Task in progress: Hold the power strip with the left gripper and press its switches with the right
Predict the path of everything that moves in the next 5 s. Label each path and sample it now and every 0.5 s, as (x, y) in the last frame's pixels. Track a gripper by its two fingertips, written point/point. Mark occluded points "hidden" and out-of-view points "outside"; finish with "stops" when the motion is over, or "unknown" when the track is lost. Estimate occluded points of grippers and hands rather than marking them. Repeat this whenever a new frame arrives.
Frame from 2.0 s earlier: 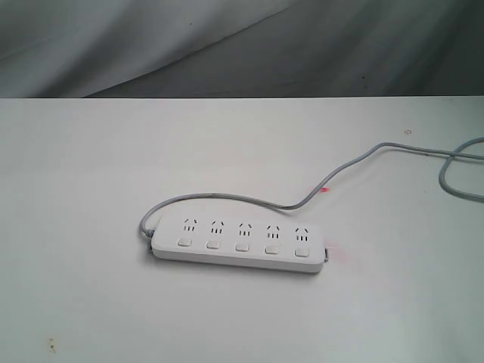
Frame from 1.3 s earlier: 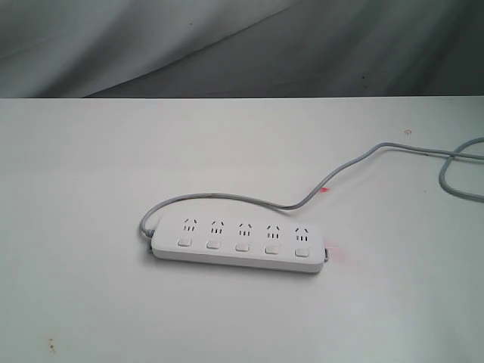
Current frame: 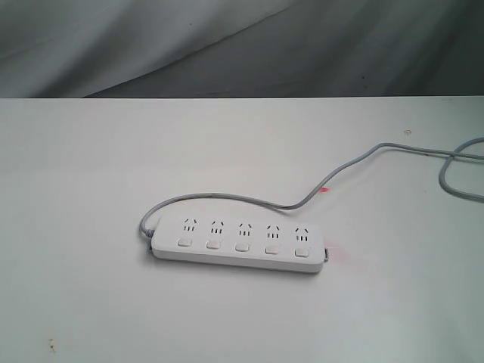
robot's left gripper: outside outside outside outside outside outside (12, 130)/(12, 131) (99, 181)/(84, 230) (140, 181)/(122, 225) (151, 183)/(131, 231) (171, 205)/(151, 252)

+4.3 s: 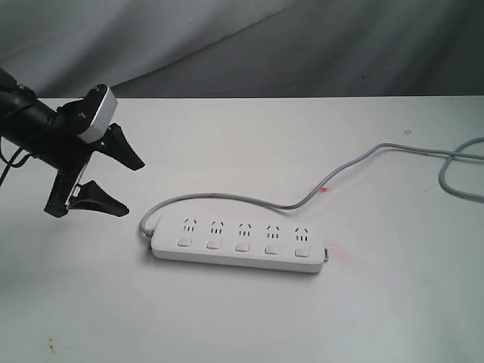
robot's left gripper: (145, 172)/(130, 215) (155, 196)/(135, 242) (178, 207)/(162, 253) (178, 212)/(164, 257) (179, 216)/(166, 254) stops

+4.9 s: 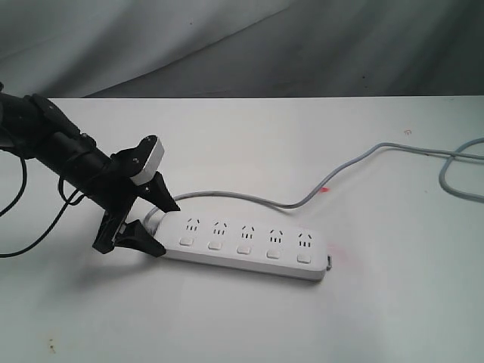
robot's right gripper: outside outside (294, 113)/(296, 109) (196, 200)/(210, 166) (174, 229)/(188, 194) (174, 231)/(188, 194) (178, 230)/(192, 192) (178, 237)/(193, 201) (179, 237)/(193, 200) (182, 239)/(199, 204) (173, 208)/(188, 169)

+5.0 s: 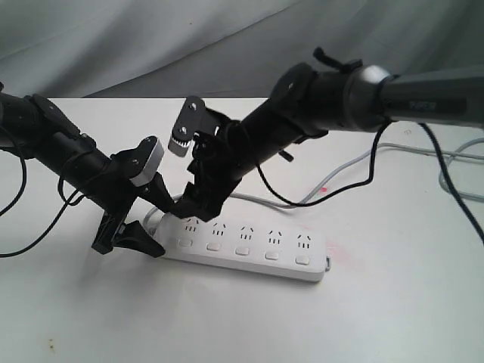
robot's right gripper: (173, 208)/(188, 169) (206, 220)/(219, 181) (204, 225)/(217, 187) (204, 244)/(215, 205) (204, 246)/(216, 207) (204, 242)/(217, 203) (205, 239)/(218, 201) (207, 245)/(220, 207) (205, 245)/(220, 209) (210, 241)/(224, 204) (213, 247)/(226, 208)

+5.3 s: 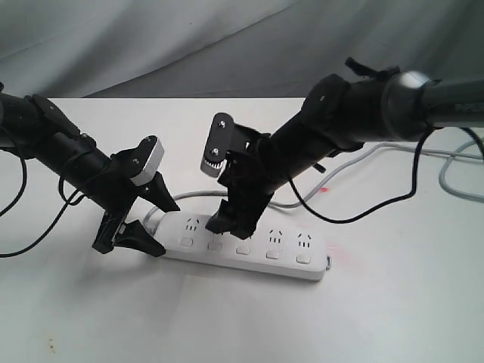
robot's right gripper: (211, 224)/(221, 183) (227, 231)/(240, 191) (234, 239)/(247, 200) (235, 246)/(248, 208) (237, 251)/(251, 213) (236, 246)/(252, 208) (254, 225)/(268, 186) (260, 240)/(274, 199) (260, 241)/(274, 199) (259, 252)/(274, 213) (262, 245)/(277, 205)

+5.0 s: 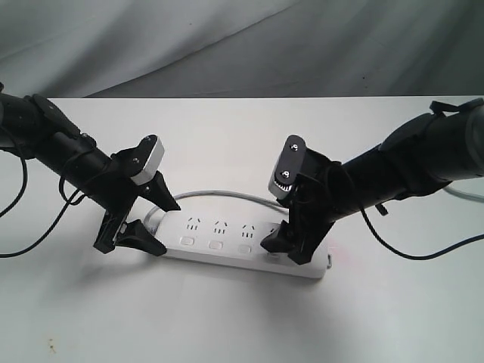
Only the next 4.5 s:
robot's right gripper: (262, 246)/(276, 206) (266, 251)/(280, 211) (264, 259)/(281, 221) (274, 233)/(291, 194) (296, 230)/(311, 193) (298, 250)/(313, 214) (298, 253)/(313, 216) (295, 257)/(310, 222) (297, 256)/(314, 224) (299, 259)/(316, 226)

